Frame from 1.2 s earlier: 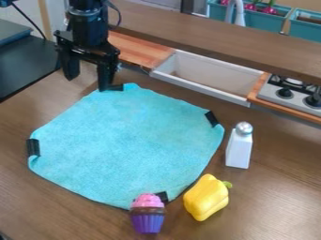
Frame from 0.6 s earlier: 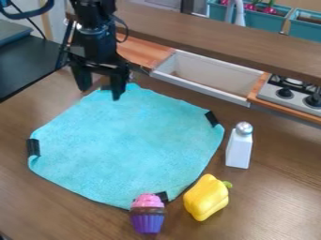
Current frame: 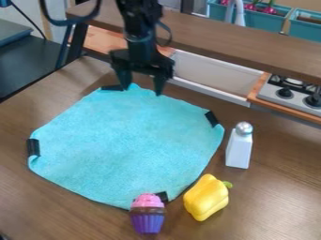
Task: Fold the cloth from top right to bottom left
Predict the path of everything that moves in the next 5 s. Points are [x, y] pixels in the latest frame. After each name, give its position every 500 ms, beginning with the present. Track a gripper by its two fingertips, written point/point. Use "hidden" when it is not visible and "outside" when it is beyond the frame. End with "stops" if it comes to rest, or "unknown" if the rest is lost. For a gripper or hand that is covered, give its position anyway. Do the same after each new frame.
turquoise cloth: [126, 144] [126, 144] [126, 144] [126, 144] [126, 144] [126, 144] [126, 144] [126, 144] [126, 143] [123, 145] [115, 146]
black robot gripper: [126, 89]/[158, 95] [159, 99]/[192, 102] [180, 106]/[212, 105] [193, 110]/[224, 110] [200, 115]/[226, 115] [205, 120]/[225, 120] [209, 124]/[224, 125] [207, 121]/[218, 120] [200, 111]/[209, 110] [175, 107]/[183, 106] [137, 103]/[145, 102]

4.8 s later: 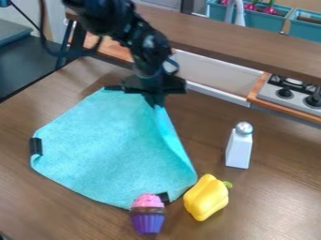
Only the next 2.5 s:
turquoise cloth: [119, 146] [108, 146] [99, 144] [90, 142] [85, 143] [81, 145]
black robot gripper: [153, 107]/[160, 106] [113, 99]/[121, 97] [80, 101]/[88, 100] [57, 105]/[65, 105] [43, 110]/[51, 109] [31, 113]/[45, 112]

